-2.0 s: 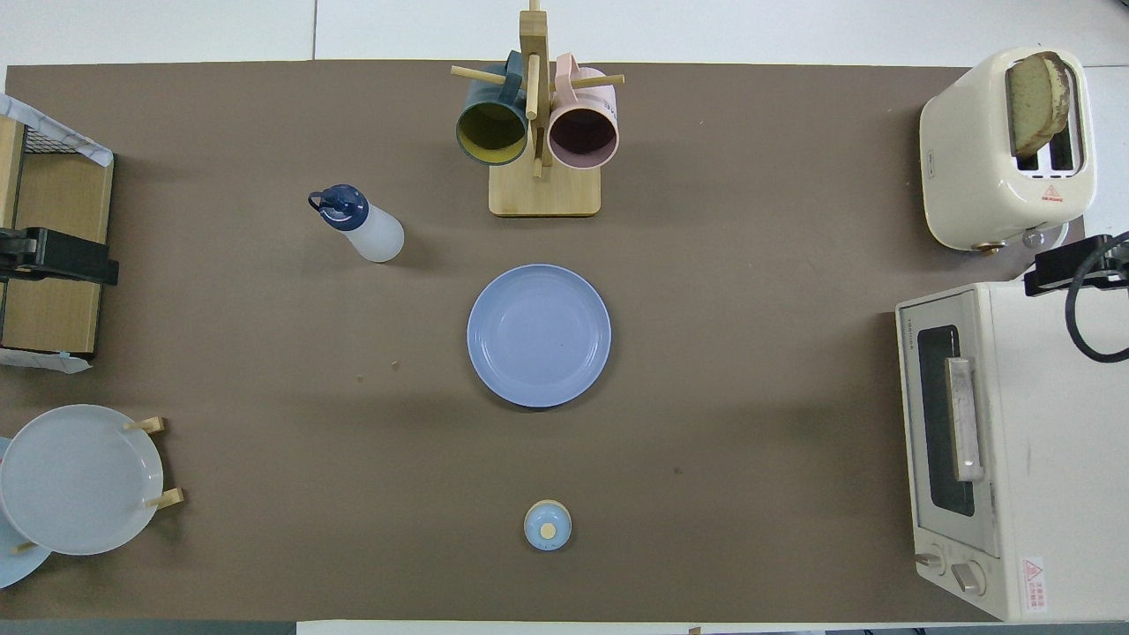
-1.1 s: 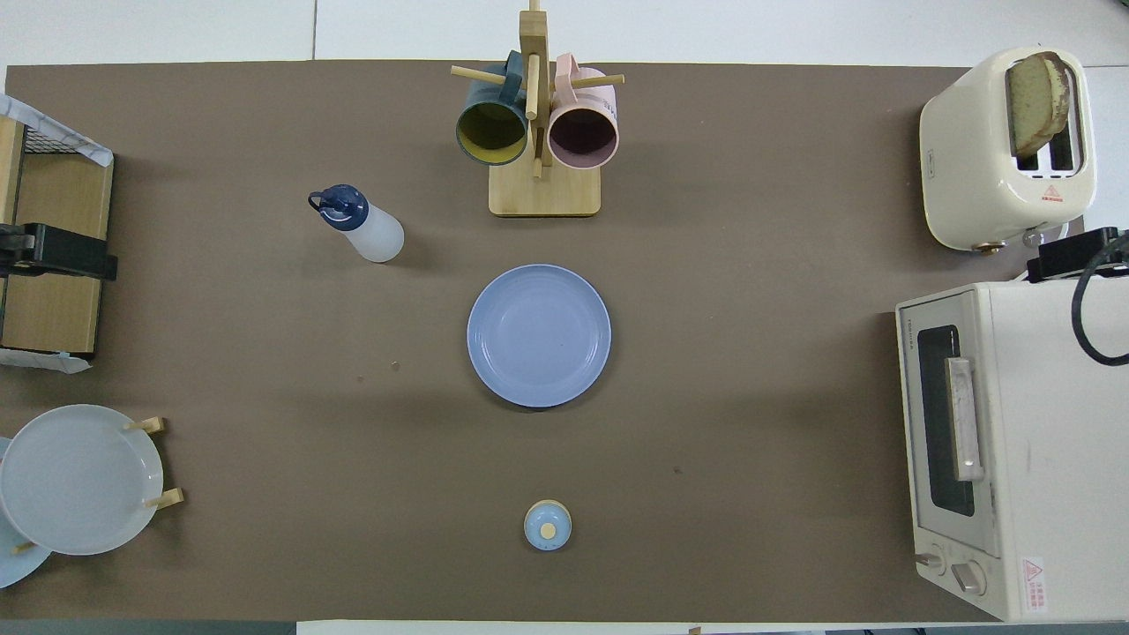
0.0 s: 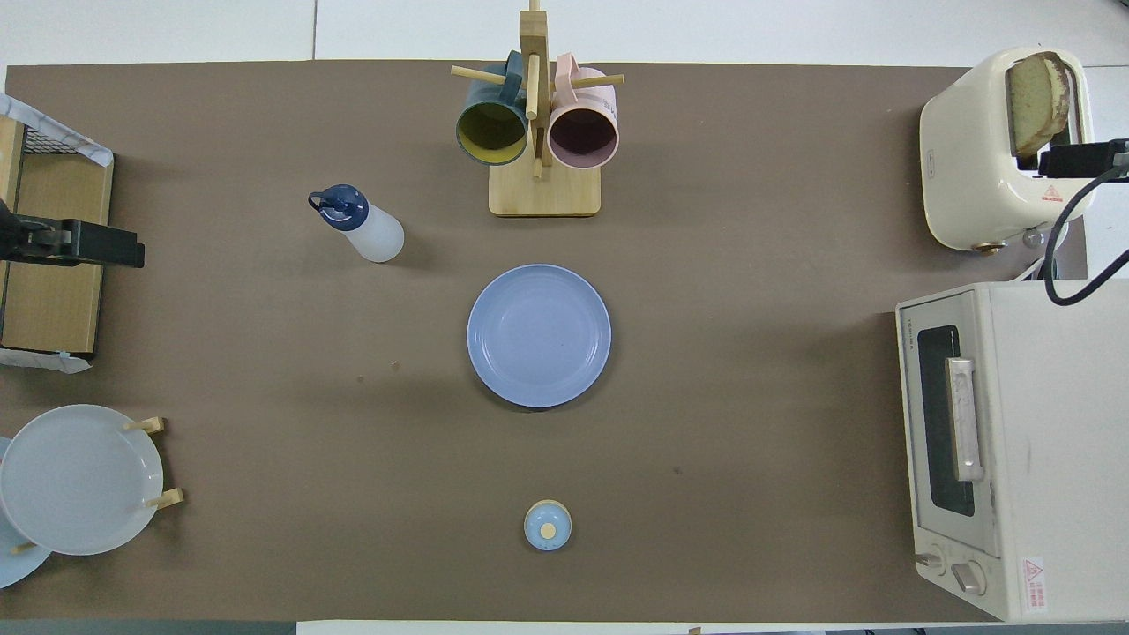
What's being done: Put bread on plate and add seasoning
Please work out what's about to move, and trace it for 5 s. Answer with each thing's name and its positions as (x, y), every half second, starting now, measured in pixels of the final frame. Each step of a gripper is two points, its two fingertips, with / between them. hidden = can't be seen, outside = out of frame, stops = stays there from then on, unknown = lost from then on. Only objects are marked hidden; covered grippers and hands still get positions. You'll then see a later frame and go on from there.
slice of bread: (1036, 106) (1036, 106) (1036, 106) (1036, 106) (1036, 106) (1036, 106) (1043, 107) (1019, 120) (923, 161) (769, 214) (620, 273)
robot's left gripper: (159, 253)/(64, 249) (232, 261)/(145, 255) (296, 264)/(218, 260) (339, 278)/(269, 276) (383, 285)/(318, 281) (400, 283)/(339, 279) (405, 271)/(344, 268) (398, 256)/(337, 255) (393, 241)/(331, 239) (395, 227)/(333, 227) (396, 220)/(334, 221)
robot's right gripper: outside/(1044, 150) outside/(1048, 132) outside/(1080, 134) outside/(1059, 112) (1108, 105)/(1023, 108) (1091, 101)/(1031, 106) (1064, 100)/(1054, 101) (1074, 89)/(1067, 92) (926, 145)/(919, 147) (748, 206)/(741, 207) (610, 278)/(603, 279)

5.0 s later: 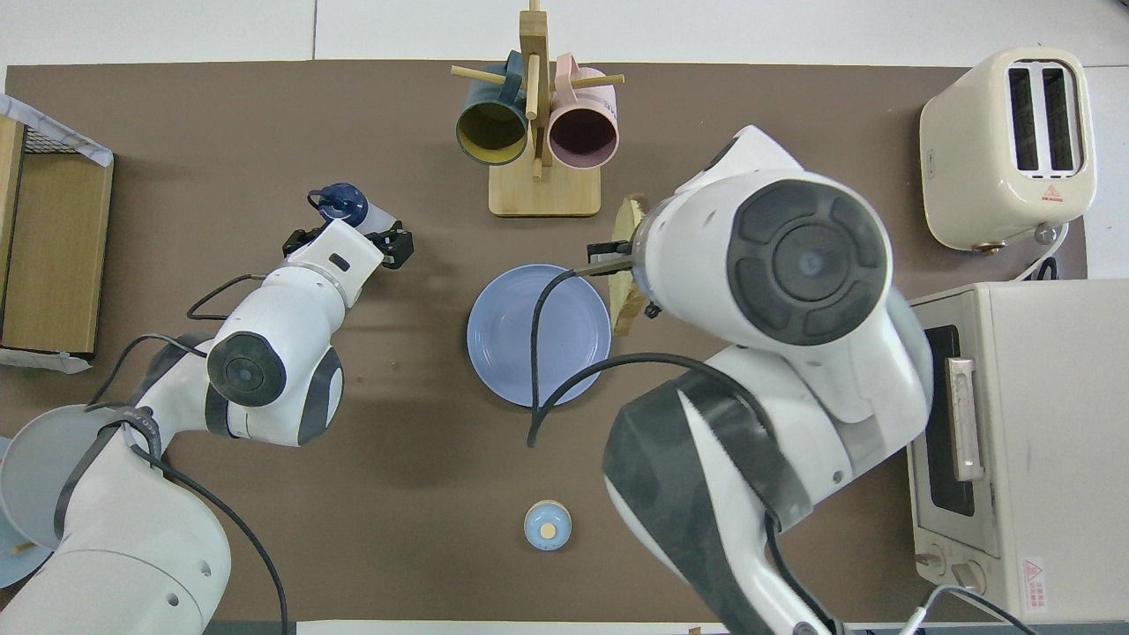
slice of bread: (628, 268) (541, 322) (531, 314) (530, 317) (529, 317) (528, 319) (527, 325) (541, 336) (548, 337) (559, 338) (561, 339)
seasoning bottle with blue cap: (362, 224) (358, 215) (353, 210) (348, 206) (336, 194) (324, 174) (309, 152) (281, 142) (260, 153) (230, 214) (215, 273)
robot's left gripper: (396, 221)/(334, 221) (395, 217)/(334, 219) (383, 208)/(345, 210) (377, 207)/(343, 208) (356, 190)/(327, 193) (347, 164)/(316, 168) (330, 150)/(299, 154) (308, 149)/(274, 147) (283, 179)/(248, 168) (253, 241)/(221, 220) (233, 304)/(210, 274)
robot's right gripper: (619, 270)/(612, 271) (549, 331)/(543, 332) (537, 317)/(532, 318) (538, 320)/(532, 321) (535, 319)/(530, 320) (532, 321)/(526, 321) (541, 331)/(535, 331) (567, 340)/(559, 340) (593, 335)/(556, 338) (611, 331)/(544, 335) (609, 314)/(539, 317)

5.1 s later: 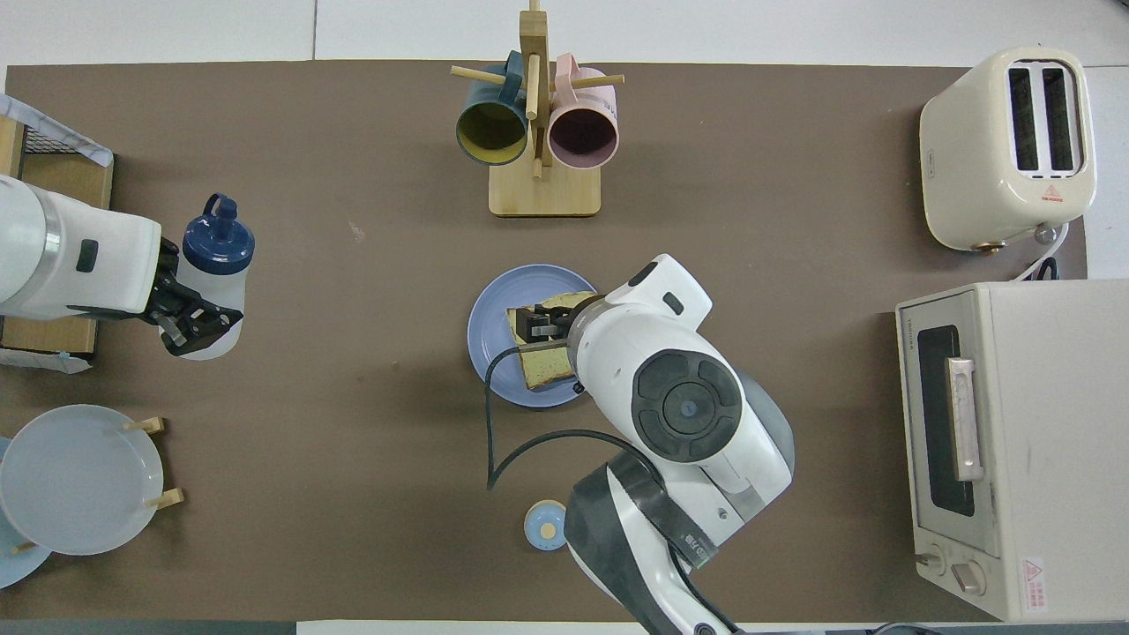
seasoning bottle with blue cap: (213, 284) (236, 334) (277, 362) (294, 381) stops
robot's left gripper: (230, 314)/(209, 283) (247, 363)/(234, 328) (290, 402)/(281, 364) (304, 408)/(296, 370) stops
robot's right gripper: (611, 311)/(540, 313) (584, 326)/(506, 316) (537, 357)/(449, 340) (502, 375)/(407, 358) (429, 382)/(351, 376) (397, 360)/(334, 354) (380, 363)/(319, 356) (359, 382)/(303, 378) (356, 369)/(301, 364) (349, 359)/(302, 354) (348, 358)/(302, 353)

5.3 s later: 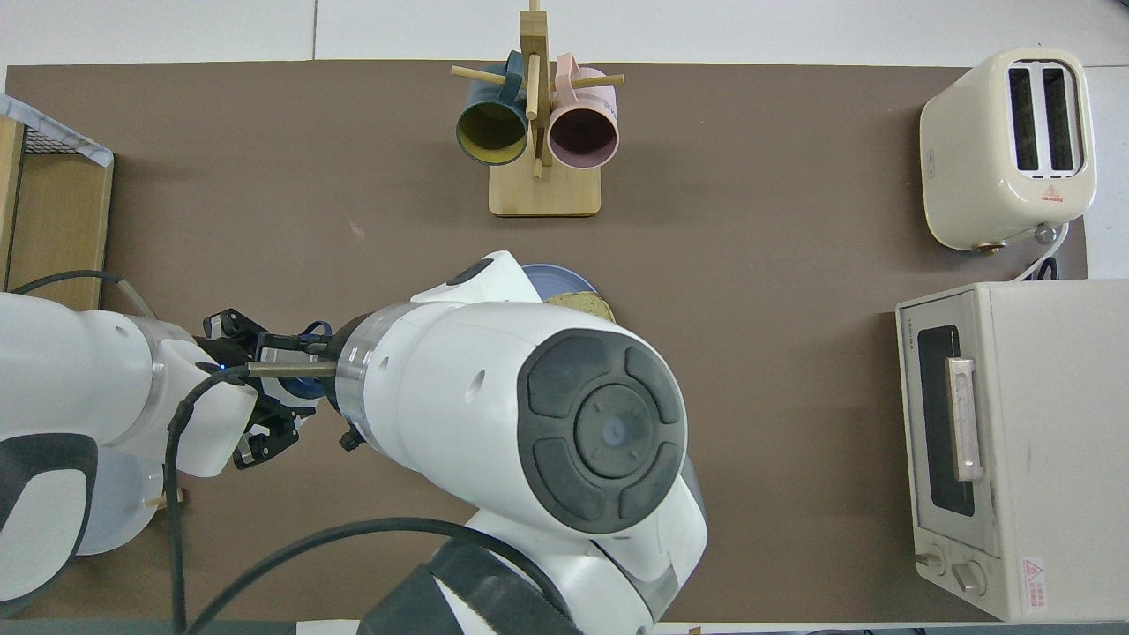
seasoning bottle with blue cap: (289, 385) (289, 385) (289, 385) (286, 382) (284, 370) (281, 360) (280, 356) (281, 353) (307, 365) stops
robot's left gripper: (303, 408)/(293, 369) (304, 408)/(293, 369) (304, 407)/(293, 368) (304, 405)/(293, 367) (300, 393)/(287, 354) (297, 386)/(284, 347) (298, 386)/(285, 347) (297, 384)/(284, 346) (314, 393)/(301, 354) stops
robot's right gripper: (348, 355)/(308, 350) (344, 352)/(312, 348) (342, 351)/(314, 348) (335, 349)/(319, 347) (331, 324)/(316, 318) (327, 311)/(313, 302) (331, 307)/(318, 297) (329, 303)/(316, 294) (365, 319)/(350, 314) (367, 319)/(352, 315) (361, 298)/(348, 289)

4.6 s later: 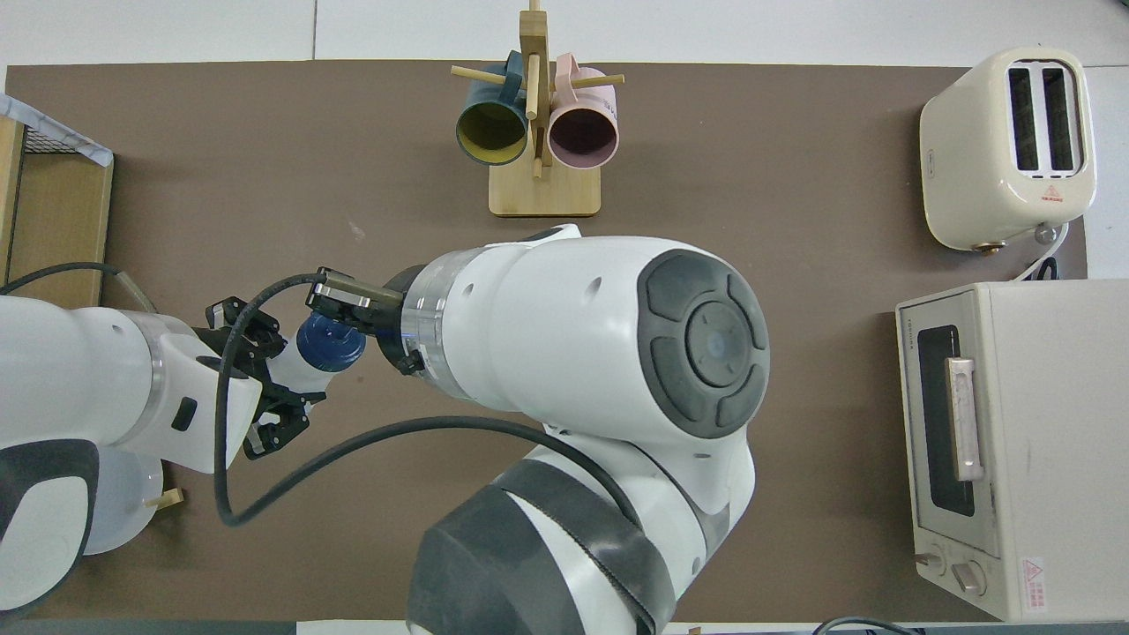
seasoning bottle with blue cap: (307, 365) (300, 370) (302, 376) (308, 376) (343, 381) (392, 376) (445, 374) (452, 380) (468, 377) (470, 368) (459, 350)
robot's left gripper: (313, 393)/(301, 354) (311, 396)/(299, 358) (312, 402)/(301, 363) (315, 404)/(304, 366) (342, 406)/(331, 368) (385, 401)/(373, 364) (413, 392)/(404, 356) (430, 399)/(425, 364) (446, 383)/(448, 350) (441, 373)/(446, 340) (430, 357)/(437, 324)
robot's right gripper: (365, 317)/(350, 312) (359, 280)/(348, 272) (359, 261)/(342, 244) (539, 294)/(457, 257) (817, 288)/(728, 277) (1005, 299)/(902, 296) (1075, 306)/(977, 302) (1082, 317)/(983, 311) (1086, 311)/(989, 304) (1111, 302)/(1014, 297) (1113, 291)/(1017, 289)

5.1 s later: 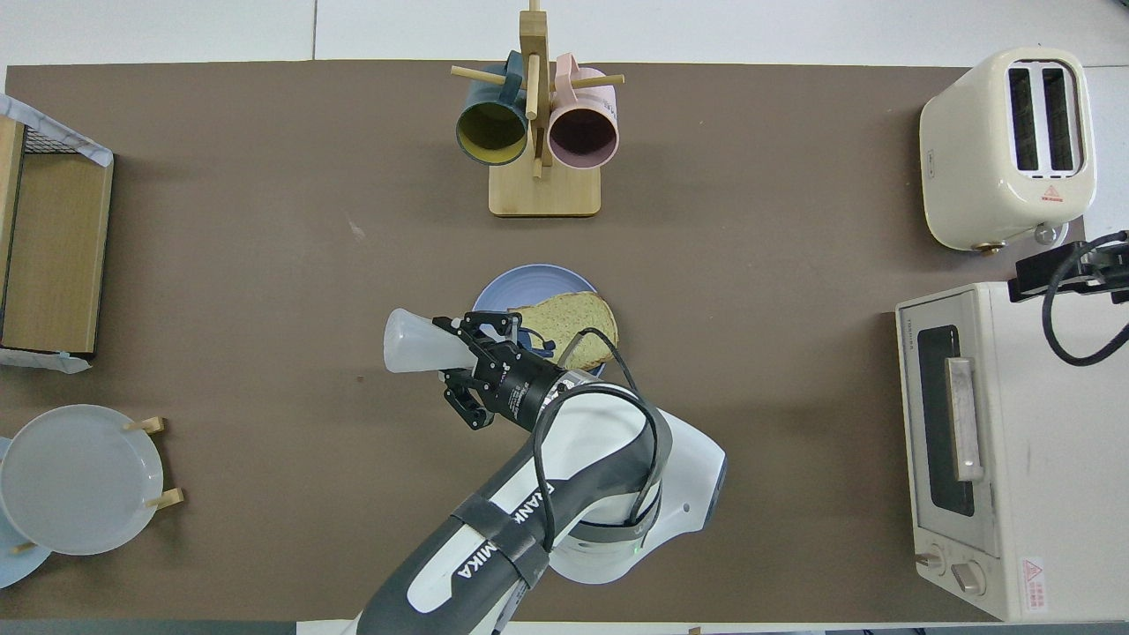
seasoning bottle with blue cap: (457, 346) (430, 319) (400, 289) (401, 276) (473, 331) (471, 337) (405, 282) (421, 286) (493, 350) (446, 315) (397, 280)
robot's left gripper: (428, 352)/(436, 319) (403, 328)/(414, 296) (335, 275)/(343, 241) (377, 280)/(386, 247) (475, 362)/(489, 331) (443, 341)/(454, 308) (341, 264)/(346, 230) (404, 298)/(413, 265) (474, 360)/(488, 329) (401, 308)/(409, 275) (358, 278)/(362, 245)

